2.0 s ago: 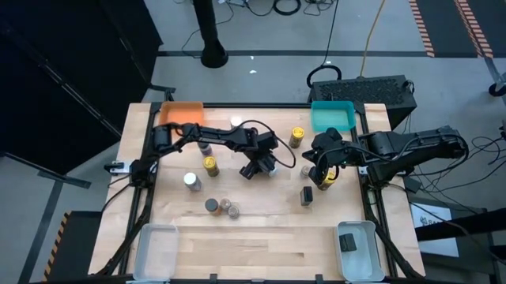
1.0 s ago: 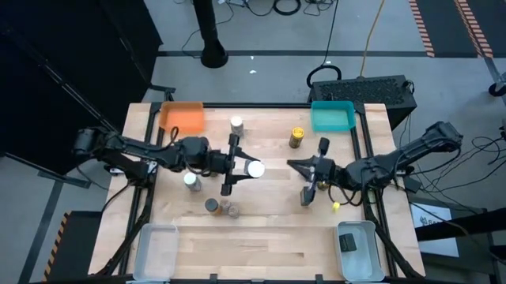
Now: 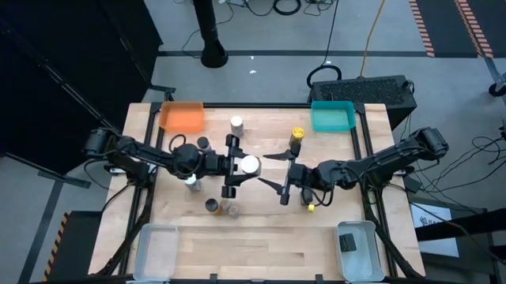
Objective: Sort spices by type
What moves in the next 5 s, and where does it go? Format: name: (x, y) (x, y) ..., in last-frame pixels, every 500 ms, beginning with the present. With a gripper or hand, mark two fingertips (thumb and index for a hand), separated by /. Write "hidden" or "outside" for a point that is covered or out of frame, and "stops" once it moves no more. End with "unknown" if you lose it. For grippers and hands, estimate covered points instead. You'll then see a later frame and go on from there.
white-capped spice jar: (251, 165) (256, 167) (261, 165) (265, 159) (270, 153) (266, 147) (263, 142) (235, 121) (203, 103) (187, 99) (185, 105)
robot's left gripper: (259, 160)/(258, 175) (266, 162)/(265, 177) (268, 156)/(268, 177) (256, 139)/(260, 165) (266, 136)/(269, 161) (270, 140)/(271, 160) (270, 142)/(271, 156) (233, 109)/(242, 118) (195, 93)/(205, 100) (186, 91)/(195, 96) (179, 96)/(189, 97)
robot's right gripper: (258, 177)/(263, 157) (258, 179)/(260, 161) (260, 173)/(262, 162) (272, 163)/(276, 153) (272, 161)/(276, 152) (272, 161)/(275, 152) (271, 161)/(275, 152) (276, 158)/(287, 140) stops

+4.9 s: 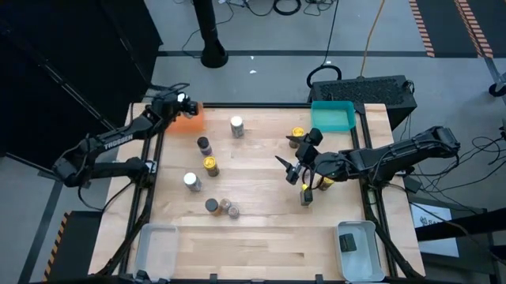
white-capped spice jar: (185, 105) (185, 107) (190, 110) (192, 112) stops
robot's left gripper: (180, 96)/(189, 97) (179, 100)/(189, 100) (182, 103)/(193, 103) (184, 105)/(195, 105) (184, 103)/(197, 103) (186, 101)/(193, 103) (178, 106)/(178, 106) (184, 113)/(184, 113) (185, 113)/(185, 113) (193, 128)/(194, 129) (208, 167)/(208, 167)

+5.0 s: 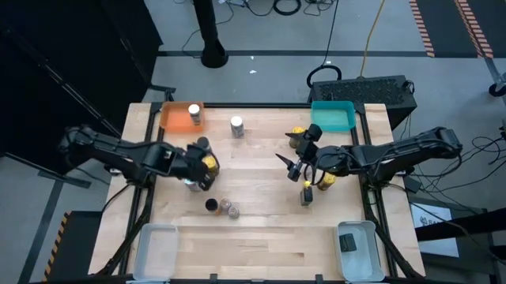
robot's left gripper: (209, 169)/(209, 169) (211, 177)/(211, 177) (209, 159)/(211, 168) (207, 152)/(208, 164) (208, 153)/(210, 165) (208, 154)/(210, 166) (208, 151)/(210, 163) (209, 154)/(210, 166) stops

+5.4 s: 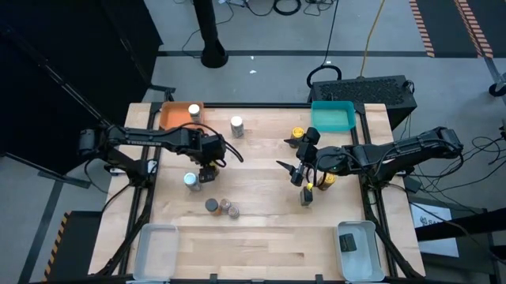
yellow-capped spice jar: (211, 166) (206, 180) (186, 207) (159, 236) (155, 236) hidden hidden (164, 234) stops
robot's left gripper: (211, 157)/(213, 169) (212, 159)/(212, 171) (184, 204)/(183, 219) (154, 229)/(154, 244) (159, 228)/(160, 242) (166, 222)/(167, 236) (165, 222)/(167, 241) (159, 220)/(161, 239) (183, 199)/(186, 218) (209, 184)/(208, 201) (214, 178)/(215, 196)
robot's right gripper: (277, 160)/(284, 142) (277, 160)/(284, 142) (277, 159)/(285, 140) (277, 168)/(284, 151) (278, 179)/(284, 161) (279, 180)/(284, 162) (279, 180)/(284, 163) (278, 175)/(286, 158) (272, 170)/(279, 152) (261, 143)/(272, 127) (275, 151)/(286, 137)

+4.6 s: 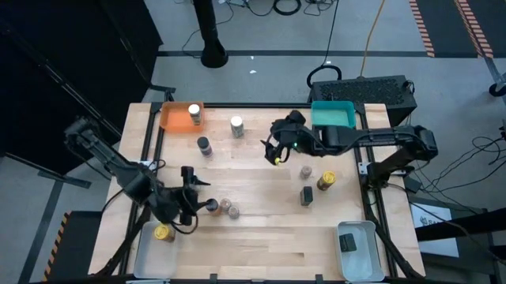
small clear spice shaker: (306, 171) (306, 171) (306, 171) (306, 171) (306, 171) (306, 171) (306, 171) (306, 171) (306, 171) (308, 161) (315, 114)
robot's left gripper: (211, 185)/(210, 202) (213, 177)/(215, 195) (200, 150)/(208, 166) (199, 146)/(208, 162) stops
robot's right gripper: (261, 141)/(272, 125) (279, 155)/(290, 141) (273, 149)/(285, 136) (289, 135)/(304, 128) (301, 141)/(317, 134) (303, 159)/(318, 152) (298, 174)/(311, 164) (301, 177)/(313, 168) (302, 177)/(311, 170) (306, 169)/(312, 164) (313, 120)/(320, 116)

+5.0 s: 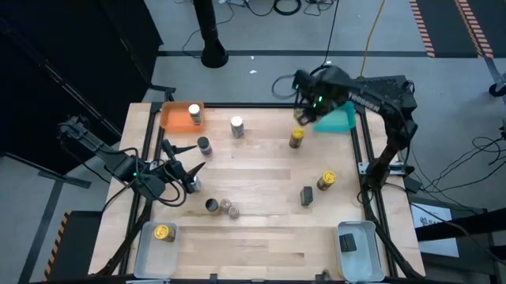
small clear spice shaker: (315, 114) (327, 105) (322, 106) (321, 106) (319, 107) (319, 107) (326, 110) stops
human hand: outside outside outside (327, 280)/(338, 274) (326, 281)/(337, 275) (326, 281)/(337, 275) (329, 281)/(340, 274) (334, 278)/(346, 270) (338, 274)/(352, 266) stops
robot's right gripper: (313, 120)/(320, 116) (324, 109)/(331, 107) (319, 111)/(326, 108) (317, 110)/(325, 107) (315, 111)/(322, 109) (315, 111)/(322, 109) (313, 111)/(323, 108) (326, 109)/(335, 105) (325, 109)/(338, 106) (323, 115)/(336, 112) (322, 113)/(334, 111)

